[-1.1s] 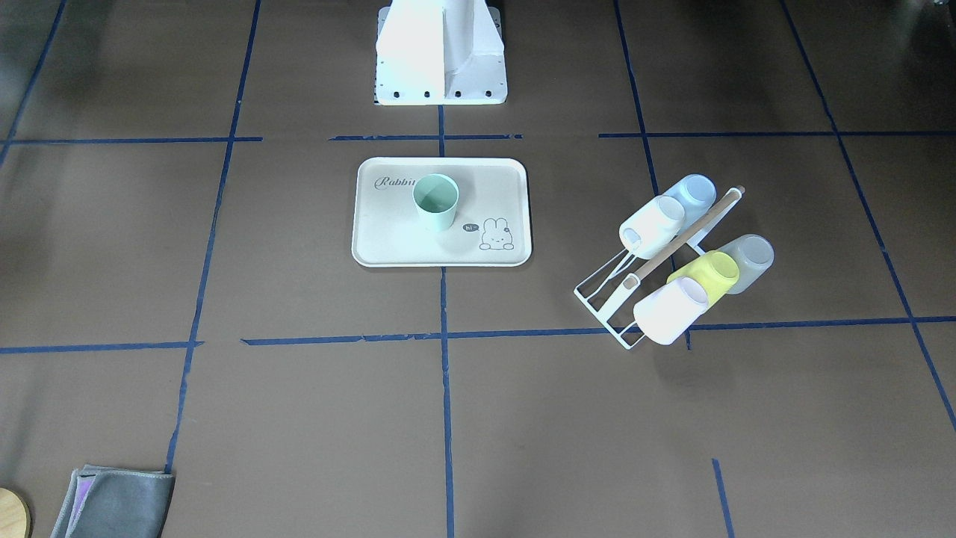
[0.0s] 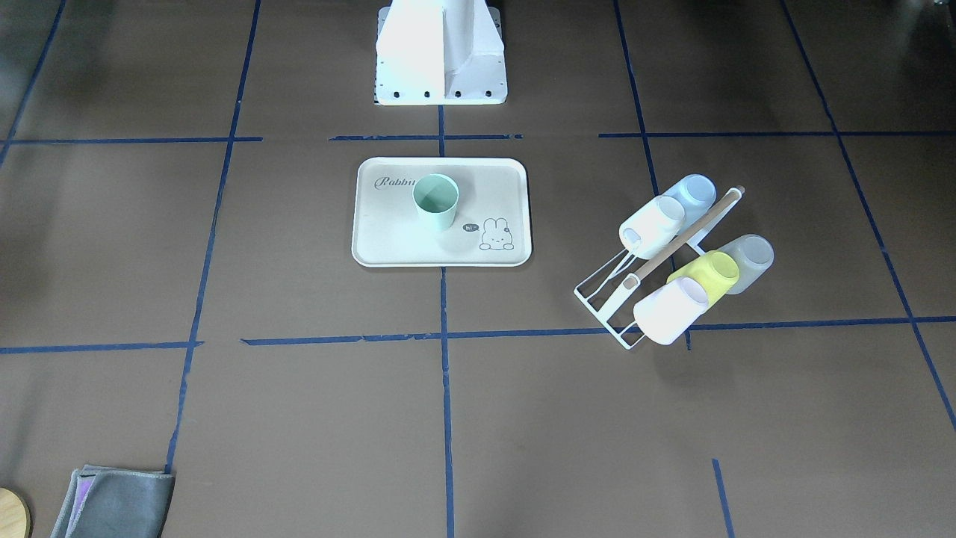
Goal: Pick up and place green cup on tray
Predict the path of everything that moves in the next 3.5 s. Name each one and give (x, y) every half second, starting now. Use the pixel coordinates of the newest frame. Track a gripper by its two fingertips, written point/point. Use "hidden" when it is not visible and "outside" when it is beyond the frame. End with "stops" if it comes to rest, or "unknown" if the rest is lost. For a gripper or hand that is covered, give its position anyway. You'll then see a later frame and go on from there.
robot's left gripper: outside outside outside/(944, 140) outside/(946, 139) stops

